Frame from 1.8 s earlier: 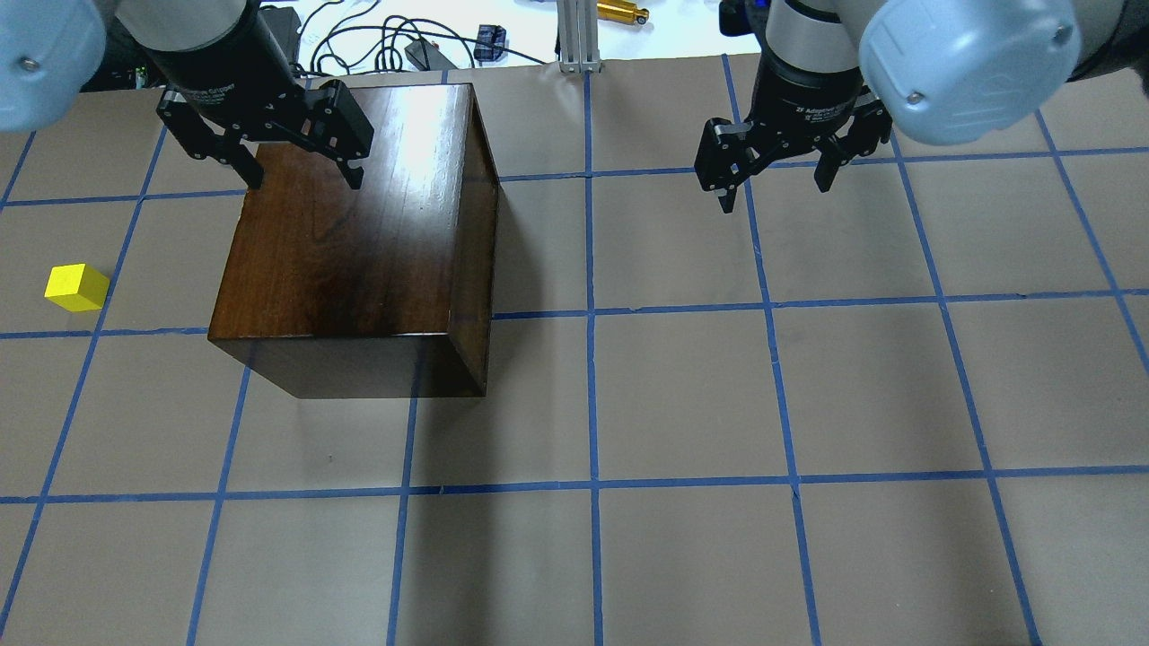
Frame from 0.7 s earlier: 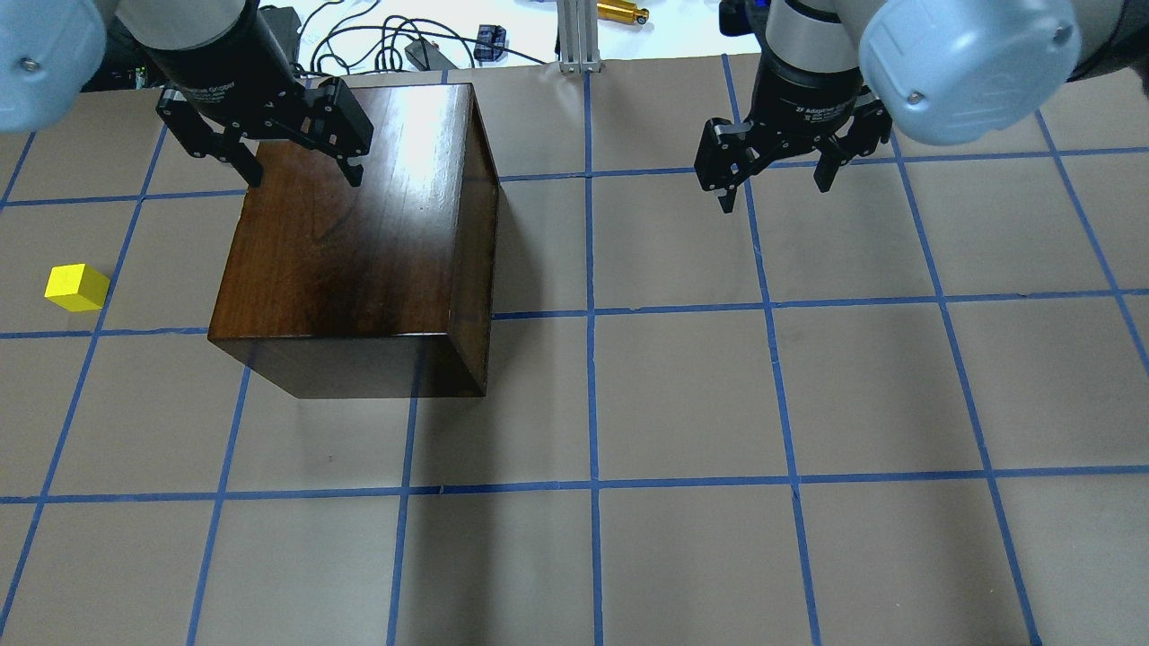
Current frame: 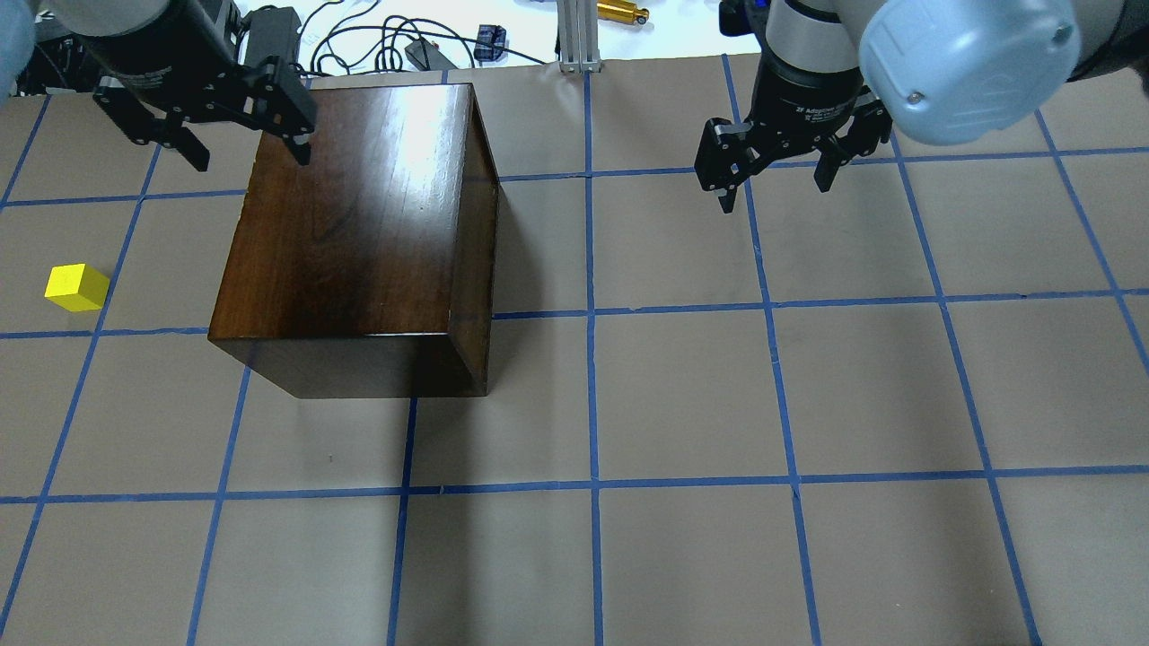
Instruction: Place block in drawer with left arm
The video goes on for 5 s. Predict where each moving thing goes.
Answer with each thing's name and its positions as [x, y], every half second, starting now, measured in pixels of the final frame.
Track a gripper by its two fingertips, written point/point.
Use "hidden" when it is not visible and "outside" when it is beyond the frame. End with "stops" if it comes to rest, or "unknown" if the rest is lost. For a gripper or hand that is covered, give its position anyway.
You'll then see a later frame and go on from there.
wooden drawer with metal handle: hidden hidden hidden hidden hidden hidden hidden hidden hidden [293, 237] [249, 241]
robot's left gripper: [205, 164]/[298, 157] [31, 198]/[125, 177] outside/[19, 228] [36, 249]/[94, 229] [121, 251]/[165, 235] [170, 236]/[209, 224] [204, 233]/[243, 222] [217, 238]/[254, 228] [222, 243]/[259, 232] [205, 246]/[241, 235] [150, 263]/[186, 247]

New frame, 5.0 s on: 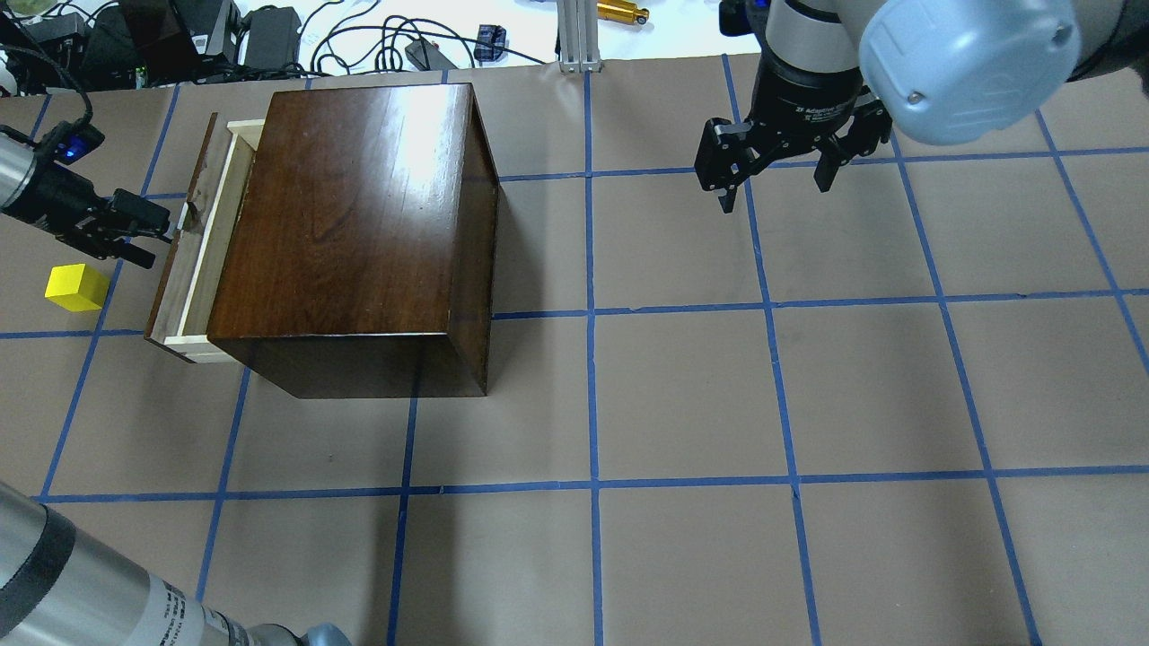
wooden drawer with metal handle: [250, 240] [212, 245] stops
robot's left gripper: [152, 263]/[188, 246] [99, 281]/[137, 263] [82, 277]/[122, 259] [23, 264]/[73, 251] outside/[5, 228] outside [24, 209]/[114, 194] [200, 203]/[292, 188] [244, 199]/[334, 190] [238, 192]/[330, 184] [146, 184]/[238, 184]

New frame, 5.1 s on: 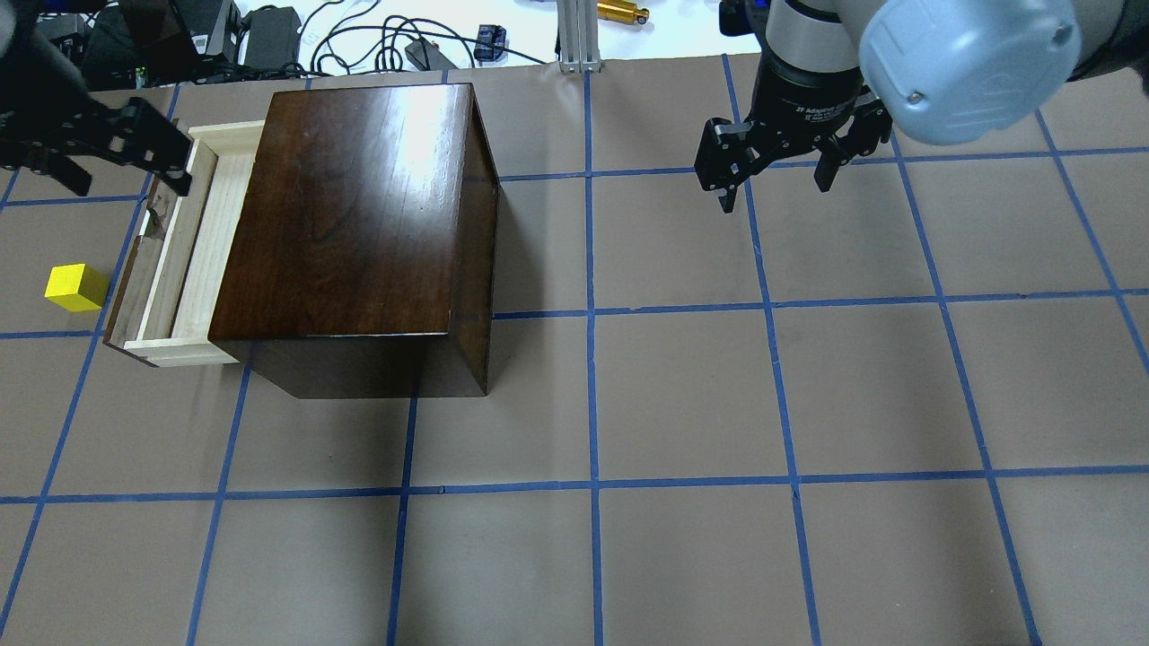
robot's left gripper: [94, 188]/[188, 188] outside outside outside outside [10, 250]/[3, 304] [42, 253]/[32, 306] [65, 258]/[55, 310] [81, 262]/[72, 312] stops

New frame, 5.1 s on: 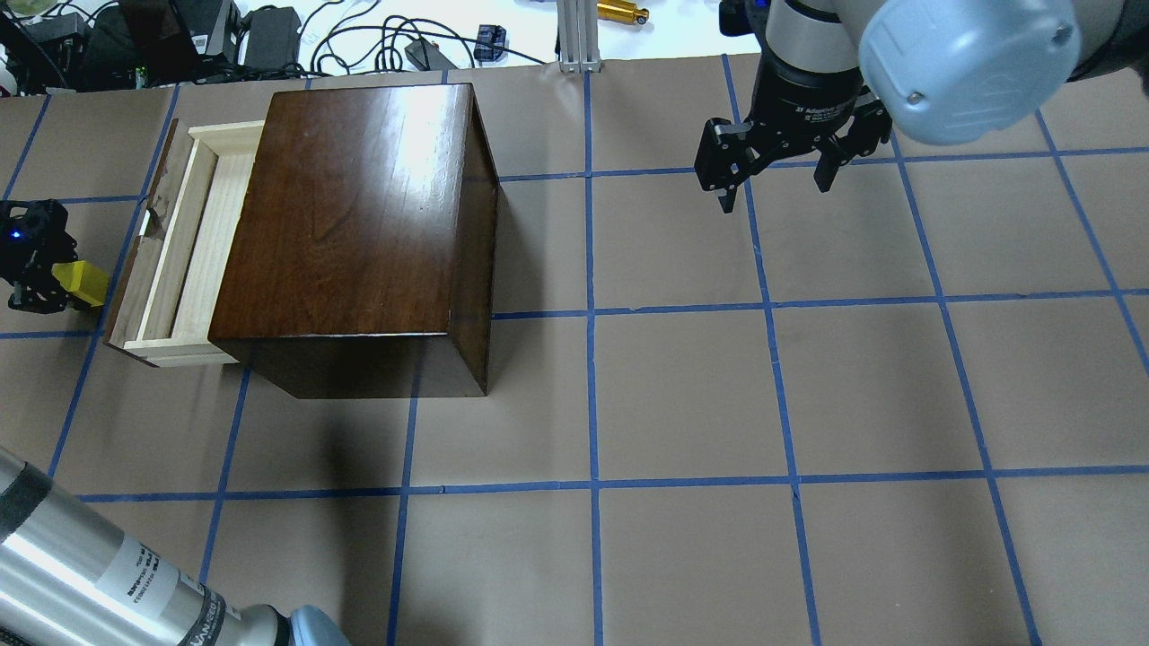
yellow block: [79, 284] [80, 282] [80, 281] [81, 280] [59, 254] [32, 206] [124, 178] [186, 205] [197, 215] [202, 226] [203, 228]
robot's left gripper: [88, 273]/[82, 308] [91, 274]/[87, 304] [91, 273]/[86, 303] [91, 273]/[86, 303] [70, 249]/[64, 280] [42, 197]/[33, 233] [130, 169]/[122, 206] [196, 199]/[189, 233] [208, 208]/[201, 242] [179, 170]/[164, 233] [126, 172]/[119, 241]

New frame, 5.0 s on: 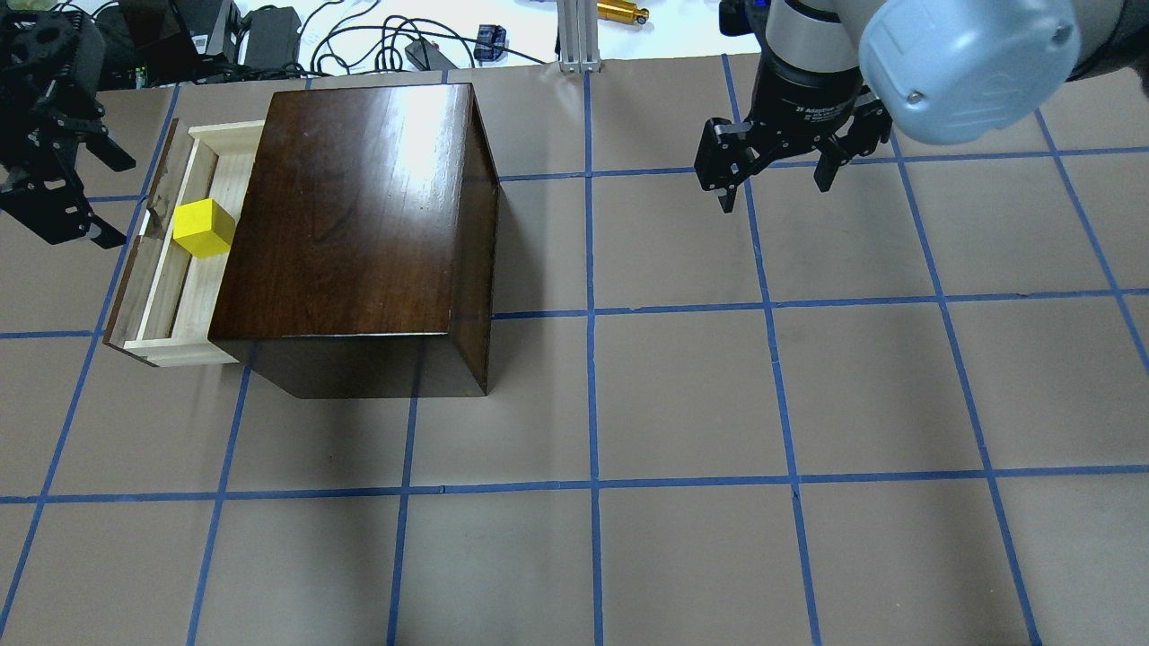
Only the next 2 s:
robot's left gripper: [128, 171]/[120, 241] [89, 180]/[135, 225] [178, 164]/[263, 169] [279, 174]/[368, 165] [294, 176]/[383, 167]

